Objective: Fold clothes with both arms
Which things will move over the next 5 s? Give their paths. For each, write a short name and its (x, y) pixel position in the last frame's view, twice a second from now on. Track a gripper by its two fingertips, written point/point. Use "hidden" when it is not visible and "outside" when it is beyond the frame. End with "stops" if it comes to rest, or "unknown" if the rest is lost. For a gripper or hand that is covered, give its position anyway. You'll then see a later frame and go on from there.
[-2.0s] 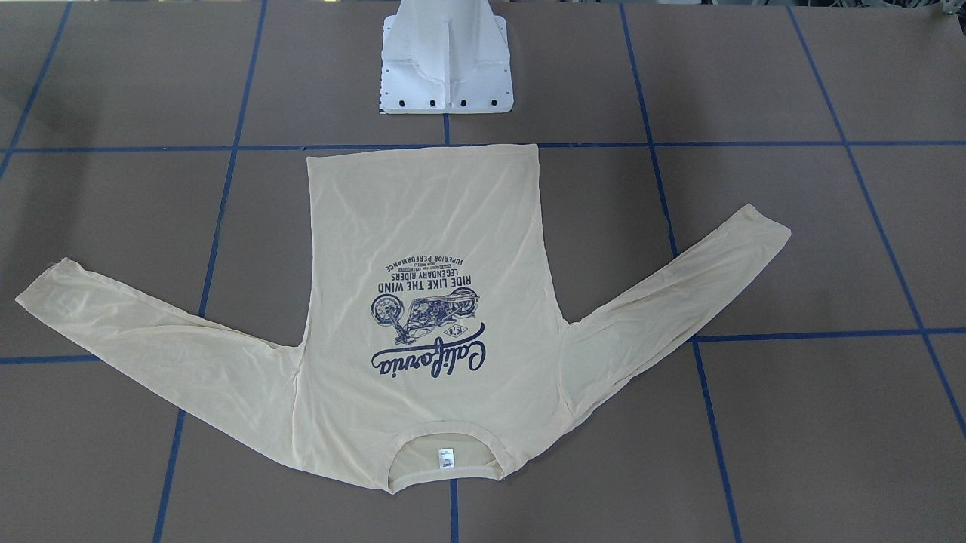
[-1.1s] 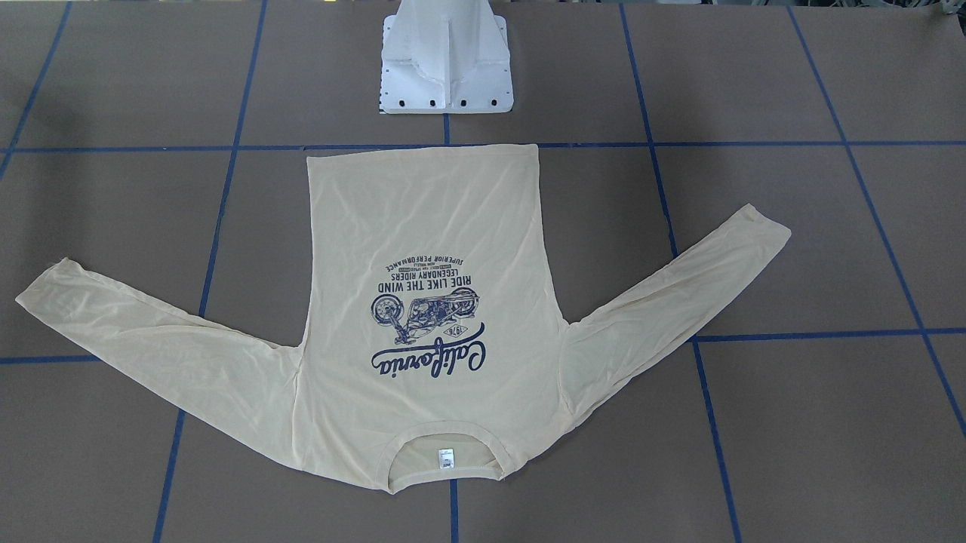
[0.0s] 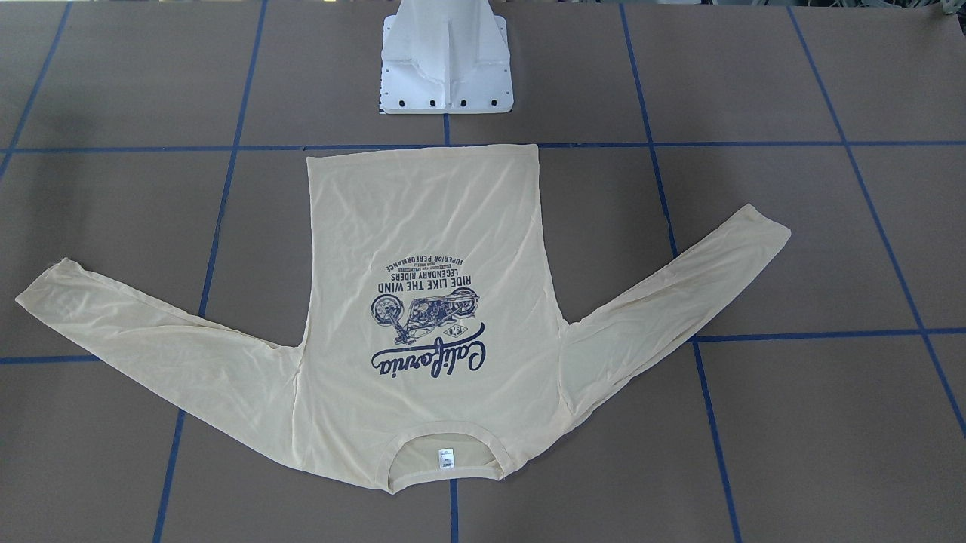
cream long-sleeve printed shirt: (421, 324) (421, 324) (421, 324) (420, 324) (420, 323) (420, 323) (422, 323) (429, 322) (443, 320) (457, 318) (461, 318)
robot's right gripper: outside (25, 269)/outside (46, 286)/outside (48, 300)/(12, 306) (43, 307)/(21, 310) (33, 301)/(32, 302) (43, 308)/(42, 308) (134, 312)/(133, 312) (338, 315)/(337, 315) (505, 336)/(504, 336) (580, 313)/(578, 313)

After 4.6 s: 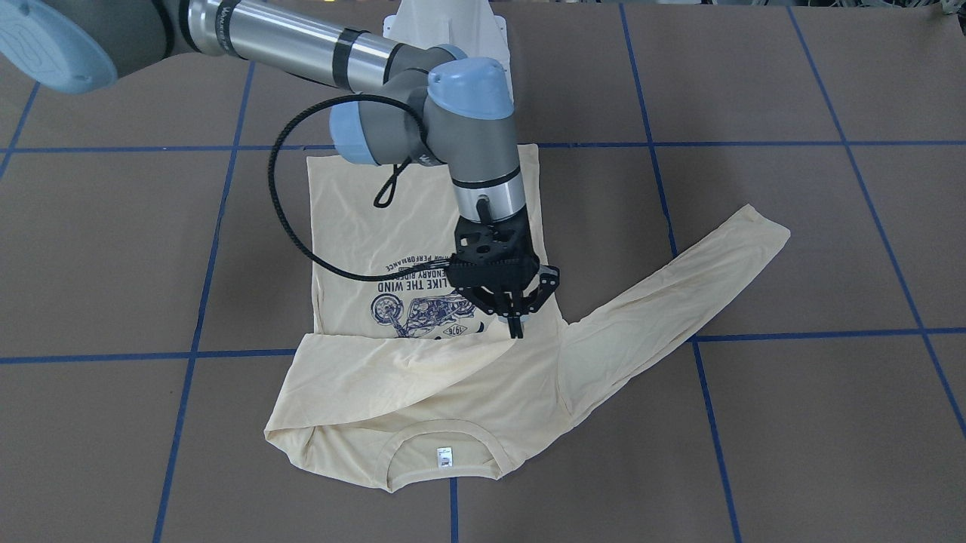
robot's left gripper: outside outside outside outside (930, 222)/(870, 193) (879, 222)/(825, 205) (841, 234)/(793, 225) (823, 252)/(781, 246) (802, 250)/(768, 246) (799, 245)/(766, 241) (794, 243)/(765, 239)
robot's right gripper: (518, 336)/(516, 336) (584, 312)/(581, 312) (618, 310)/(575, 311) (556, 334)/(485, 332) (356, 322)/(284, 329) (141, 269)/(66, 285) (9, 213)/outside outside stops

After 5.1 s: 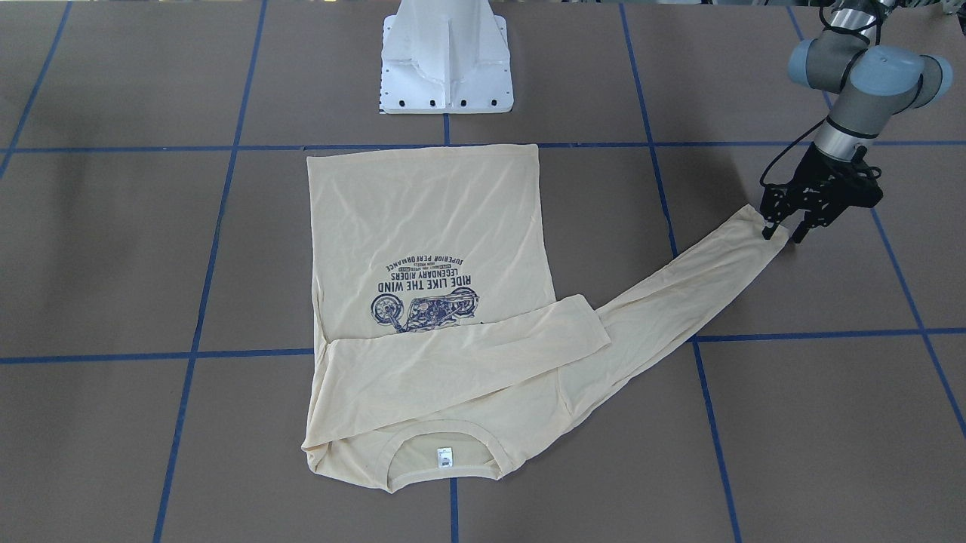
cream long-sleeve printed shirt: (465, 317) (468, 315) (466, 316) (464, 317) (456, 318) (449, 320) stops
robot's left gripper: (792, 243)/(765, 239) (782, 241)/(774, 240) (777, 230)/(776, 230) (721, 240)/(720, 240) (611, 264)/(609, 264) (491, 295)/(489, 295) (397, 326)/(395, 326) (368, 354)/(358, 358) (353, 359)/(308, 377) (423, 310)/(361, 312) (535, 244)/(480, 234)
robot's right gripper: outside outside outside outside outside outside outside outside outside (14, 219)/outside (134, 202)/(76, 215)

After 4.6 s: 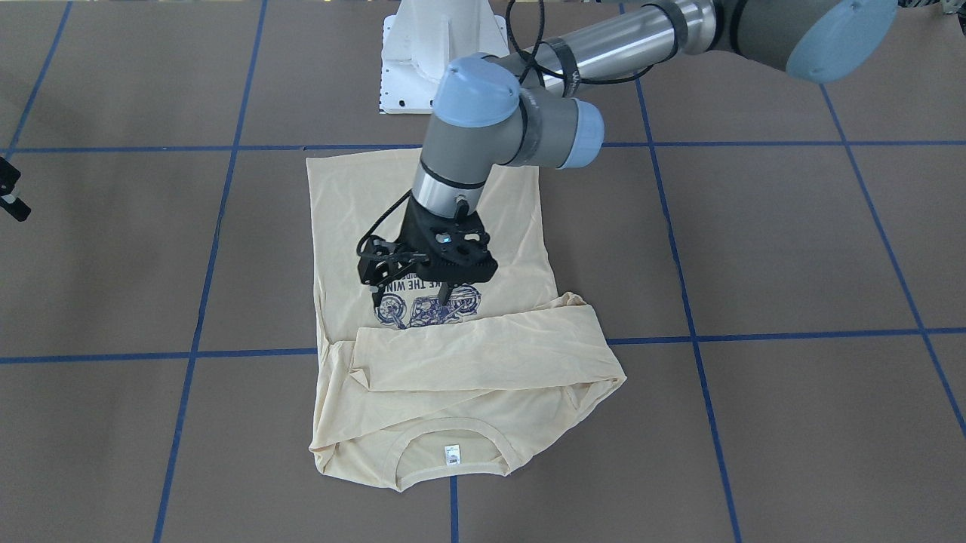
robot's left gripper: (436, 304)/(374, 305) (542, 238)/(487, 228) (572, 201)/(523, 191) (579, 179)/(534, 173) (554, 156)/(521, 152) (546, 150)/(521, 147) (542, 147)/(520, 144) (538, 144)/(518, 141) (538, 144)/(519, 142) (541, 149)/(521, 146) (544, 153)/(525, 151)
robot's right gripper: (23, 218)/outside (149, 199)/(92, 212) (256, 169)/(204, 179) (281, 159)/(229, 166) stops

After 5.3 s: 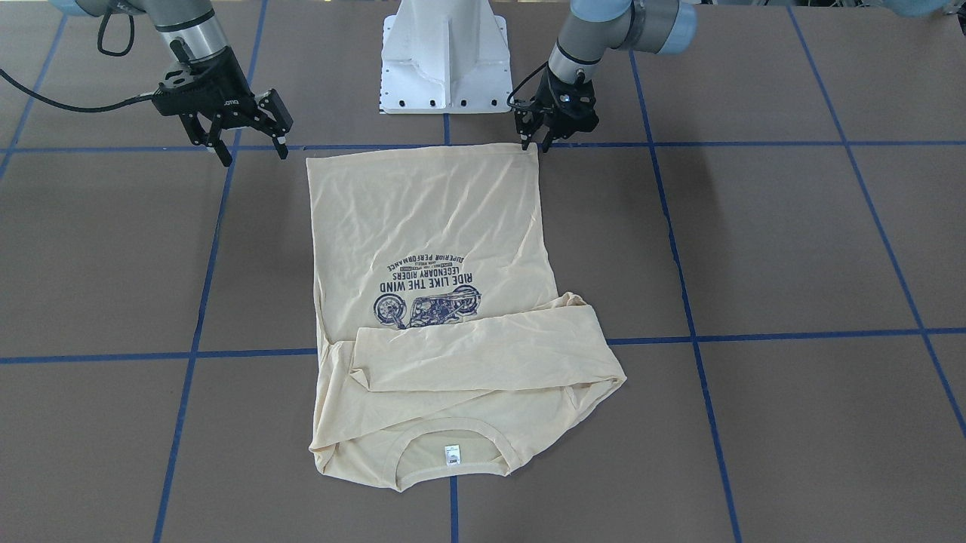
cream long-sleeve printed shirt: (444, 320) (444, 320) (444, 320) (444, 320) (444, 320) (444, 320) (444, 320) (444, 320) (444, 319) (444, 319) (445, 297)
robot's left gripper: (542, 152)/(523, 149) (535, 151)/(519, 149) (527, 152)/(526, 152) (525, 150)/(524, 150) (522, 146)/(521, 146) (522, 144)/(521, 143) (521, 143)/(520, 143) (521, 143)/(520, 143) (521, 143)/(520, 143) (520, 142)/(519, 142) (517, 116)/(516, 116)
robot's right gripper: (284, 159)/(233, 166) (284, 159)/(233, 166) (290, 157)/(239, 164) (329, 154)/(280, 157) (347, 153)/(301, 155) (341, 161)/(309, 162) (335, 166)/(306, 167) (331, 167)/(303, 168) (328, 169)/(304, 169) (317, 169)/(316, 169) (327, 145)/(326, 146)

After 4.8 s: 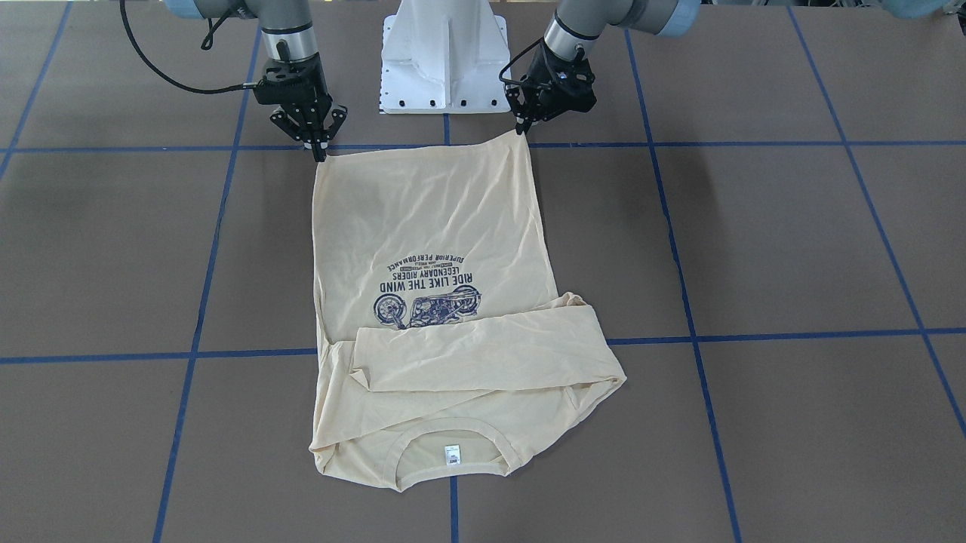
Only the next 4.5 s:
cream long-sleeve printed shirt: (444, 318) (446, 254) (448, 212) (449, 230) (454, 265) (458, 278) stops
robot's left gripper: (519, 133)/(518, 133) (520, 64)/(519, 64) (529, 30)/(528, 30) (534, 109)/(533, 109) (559, 167)/(558, 167) (574, 232)/(573, 232) (585, 302)/(584, 303) (590, 319)/(588, 319) (607, 297)/(565, 293) (599, 244)/(548, 236)
robot's right gripper: (322, 161)/(321, 161) (332, 89)/(331, 89) (326, 39)/(325, 39) (340, 110)/(338, 110) (335, 194)/(334, 194) (331, 264)/(329, 264) (346, 324)/(345, 323) (342, 340)/(339, 340) (349, 339)/(307, 335) (342, 322)/(282, 320)

